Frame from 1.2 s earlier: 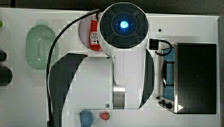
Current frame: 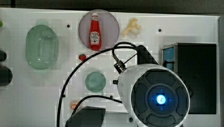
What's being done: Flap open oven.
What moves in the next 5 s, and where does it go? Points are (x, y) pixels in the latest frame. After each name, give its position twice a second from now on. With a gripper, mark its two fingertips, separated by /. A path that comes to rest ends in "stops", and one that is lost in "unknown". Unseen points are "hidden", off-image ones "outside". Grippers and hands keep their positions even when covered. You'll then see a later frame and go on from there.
blue oven door with black handle: (168, 73) (168, 73) (168, 73) (168, 73) (168, 73) (168, 73) (168, 73) (164, 73) (155, 73) (150, 73) (148, 73)
gripper: (131, 83)/(125, 75) (144, 86)/(139, 79) (168, 79)/(162, 76) (177, 79)/(171, 77) (174, 77)/(169, 76) (174, 77)/(168, 76) (172, 75)/(167, 75) (164, 74)/(158, 74) (148, 72)/(143, 72) (135, 76)/(131, 76) (133, 72)/(130, 71)

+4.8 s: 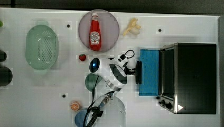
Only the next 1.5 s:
gripper: (135, 73)/(131, 74) (128, 65)/(123, 63) (120, 66)/(115, 61) (131, 70)/(126, 64)

